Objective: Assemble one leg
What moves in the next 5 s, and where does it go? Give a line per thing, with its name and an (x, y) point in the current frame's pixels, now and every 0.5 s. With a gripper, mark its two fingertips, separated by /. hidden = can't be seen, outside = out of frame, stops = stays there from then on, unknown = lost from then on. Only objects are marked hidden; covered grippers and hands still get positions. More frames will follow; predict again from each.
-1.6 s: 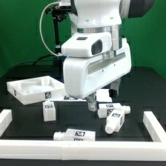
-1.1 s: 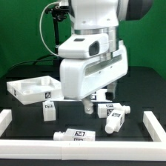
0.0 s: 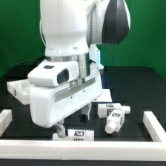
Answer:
white table leg: (75, 137) (74, 137) (74, 136) (75, 136) (79, 136) (82, 136) stops
gripper: (65, 135)/(82, 123) (67, 133)/(84, 121) (65, 136)/(82, 124) (66, 136)/(84, 125) (73, 134)/(91, 124) (71, 125)/(90, 115) (67, 137)/(86, 126) (69, 138)/(87, 128) (70, 138)/(88, 129) stops

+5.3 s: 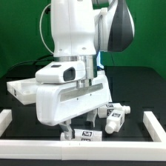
white table leg: (82, 136) (87, 136) (61, 131) (44, 128) (42, 128) (39, 129) (38, 129) stops
white table leg: (115, 121) (115, 121) (115, 121) (115, 121) (115, 121) (115, 121) (115, 121) (115, 121) (117, 122) (122, 114) (130, 100)
gripper: (70, 138)/(88, 129) (76, 135)/(84, 131) (63, 129)/(71, 125) (26, 124)/(35, 121) (26, 124)/(40, 120) (61, 110)/(89, 107) (95, 112)/(124, 109) (101, 118)/(129, 117) (106, 127)/(132, 127) (113, 127)/(125, 127) (117, 104)/(130, 103)

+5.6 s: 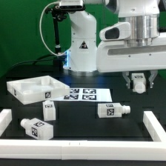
white table leg: (139, 83) (140, 90) (142, 98) (142, 102) stops
white table leg: (113, 110) (113, 110) (113, 110) (113, 110) (113, 110) (113, 110) (113, 110) (113, 110) (113, 109) (114, 104) (113, 93)
gripper: (134, 88)/(146, 87) (138, 96)/(149, 96) (139, 107)/(149, 106) (123, 92)/(146, 92) (113, 89)/(138, 88) (107, 93)/(128, 96) (100, 96)/(120, 99) (96, 108)/(111, 113) (105, 110)/(117, 113) (109, 104)/(116, 106) (111, 94)/(118, 95)

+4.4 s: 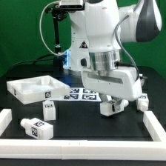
white table leg: (113, 107) (115, 92) (105, 97) (112, 99) stops
gripper: (108, 108)/(115, 110) (111, 94)/(118, 95) (99, 98)/(106, 99) (108, 100)/(116, 101) (99, 94)/(118, 95) (84, 83)/(105, 82) (76, 85)/(97, 83) (39, 78)/(61, 76) (32, 82)/(53, 80) (7, 82)/(27, 80) (2, 86)/(22, 84)

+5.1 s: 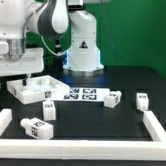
white table leg: (49, 111) (49, 111) (49, 111) (54, 118) (55, 120) stops
white square tabletop: (38, 89) (38, 89) (35, 90) (55, 89) (71, 95) (73, 105) (104, 120) (117, 127) stops
gripper: (2, 88)/(22, 85) (4, 91)/(19, 89) (10, 90)/(12, 90) (26, 85)/(28, 84) (42, 86)/(44, 86) (44, 95)/(46, 95) (69, 107)/(71, 107) (82, 125)/(84, 125) (78, 124)/(87, 126) (73, 112)/(99, 116) (76, 93)/(102, 95)

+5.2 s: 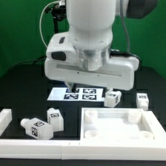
white table leg: (113, 99) (113, 99) (113, 99) (113, 99) (113, 99) (112, 99) (111, 96) (108, 89) (107, 88) (116, 81) (123, 80)
gripper: (77, 92)/(103, 96) (97, 85)/(121, 91) (92, 91)/(113, 96) (95, 90)/(115, 96) (100, 94)/(119, 100) (101, 95)/(120, 101) (106, 96)/(115, 99) (104, 86)/(114, 88) (102, 89)/(112, 91) (115, 70)/(127, 70) (121, 74)/(134, 74)

